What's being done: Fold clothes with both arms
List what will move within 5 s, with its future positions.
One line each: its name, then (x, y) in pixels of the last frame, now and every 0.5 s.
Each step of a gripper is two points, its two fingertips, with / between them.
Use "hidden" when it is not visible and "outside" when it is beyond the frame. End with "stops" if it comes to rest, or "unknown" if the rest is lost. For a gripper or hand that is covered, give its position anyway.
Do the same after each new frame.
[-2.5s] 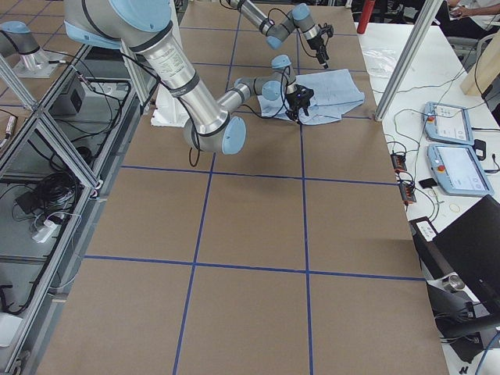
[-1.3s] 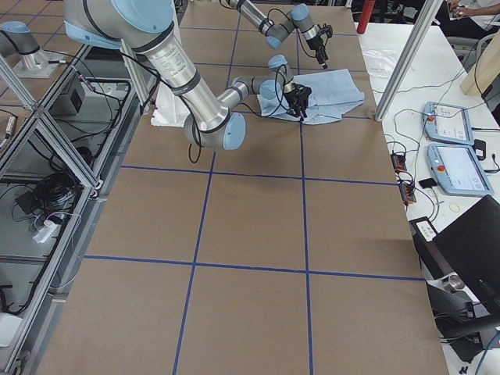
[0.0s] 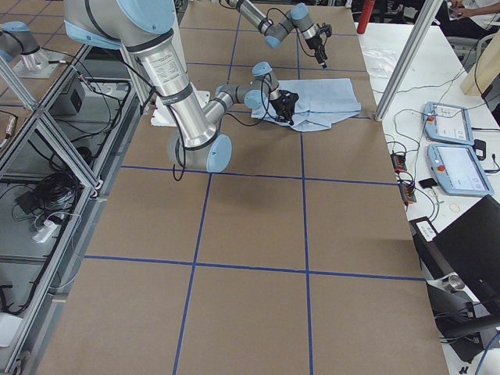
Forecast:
light blue shirt: (307, 103) (300, 112) (295, 118) stops
robot's right gripper: (293, 124)/(293, 124) (276, 136)/(276, 136) (280, 135)/(277, 139) (284, 105)/(277, 117) (284, 96)/(279, 108) (281, 97)/(280, 109) (267, 109)/(271, 116) (263, 115)/(269, 119) (256, 119)/(262, 122) (254, 120)/(259, 123) (255, 124)/(255, 124)

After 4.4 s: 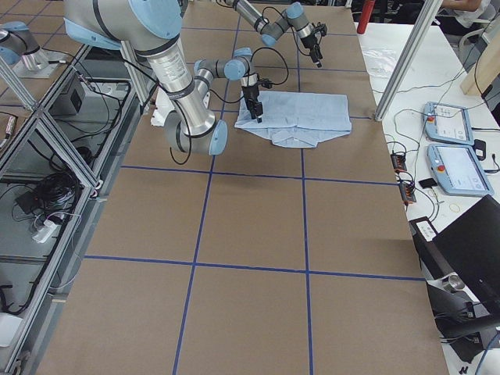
robot's right gripper: (254, 119)/(260, 123) (254, 123)/(256, 124) (254, 123)/(254, 123) (255, 133)/(255, 133) (267, 125)/(271, 133) (281, 119)/(285, 129) (275, 128)/(281, 134) (273, 133)/(277, 136) (281, 137)/(282, 138) (279, 145)/(282, 148) (283, 124)/(285, 137)

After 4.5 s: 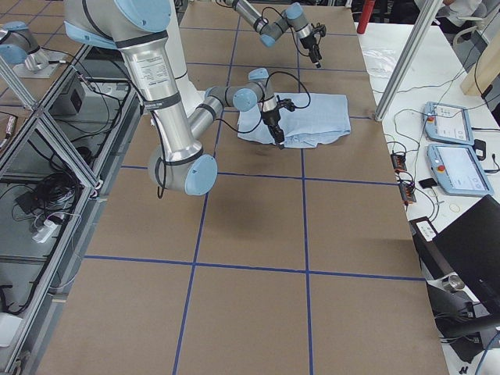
robot's left gripper: (320, 61)/(319, 69) (312, 64)/(310, 69) (274, 78)/(274, 84) (255, 89)/(255, 95) (253, 93)/(252, 97) (250, 95)/(249, 98) stops
robot's right gripper: (279, 145)/(282, 148) (283, 124)/(285, 137) (286, 119)/(285, 133) (287, 118)/(285, 133) (287, 119)/(285, 134) (286, 120)/(285, 135) (283, 120)/(281, 135) (270, 114)/(261, 127) (250, 114)/(241, 120) (244, 117)/(235, 123) (246, 120)/(236, 127)

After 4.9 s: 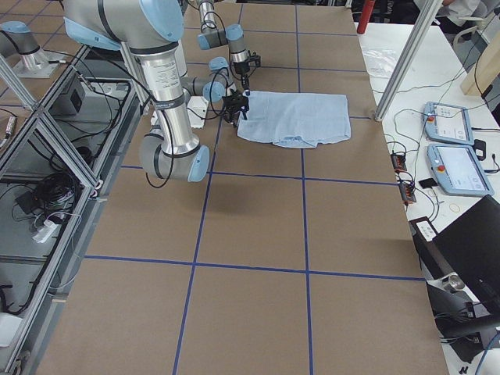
light blue shirt: (294, 119) (293, 118) (292, 117) (291, 116) (281, 114) (270, 112) (268, 112) (274, 112) (281, 113) stops
robot's left gripper: (248, 96)/(248, 96) (248, 96)/(248, 96) (248, 96)/(248, 96) (244, 86)/(244, 87) (233, 62)/(233, 62) (246, 64)/(246, 64) (276, 72)/(276, 72) (292, 83)/(292, 83) (303, 88)/(303, 88) (309, 79)/(309, 86) (300, 82)/(299, 91)
robot's right gripper: (246, 120)/(236, 127) (247, 122)/(241, 126) (247, 124)/(247, 124) (248, 113)/(248, 113) (227, 91)/(227, 91) (245, 93)/(244, 93) (272, 104)/(272, 104) (289, 111)/(288, 111) (303, 114)/(303, 114) (314, 107)/(308, 114) (316, 103)/(308, 116)

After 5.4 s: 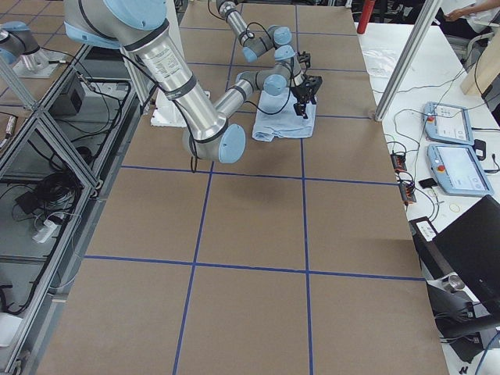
robot's left gripper: (298, 86)/(298, 96) (313, 90)/(314, 100) (330, 74)/(332, 85) (322, 54)/(320, 64) (315, 22)/(310, 32) (310, 10)/(304, 19) (308, 10)/(302, 18) (304, 1)/(299, 10) outside outside outside
robot's right gripper: (314, 105)/(306, 118) (313, 109)/(306, 122) (313, 111)/(306, 124) (322, 122)/(317, 136) (323, 155)/(324, 174) (317, 183)/(319, 204) (312, 163)/(312, 184) (302, 189)/(305, 210) (262, 238)/(263, 264) (253, 239)/(249, 266) (258, 238)/(256, 265)

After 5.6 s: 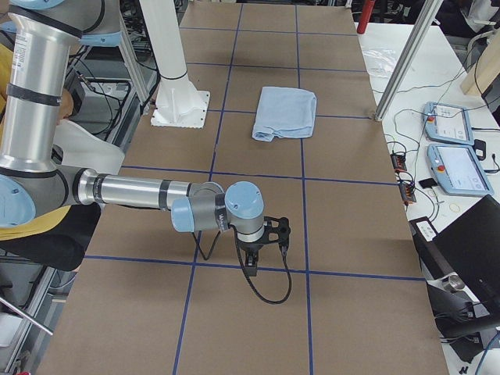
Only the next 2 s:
robot's right gripper: (255, 243)/(254, 270) (255, 238)/(254, 266) (249, 236)/(249, 263) stops

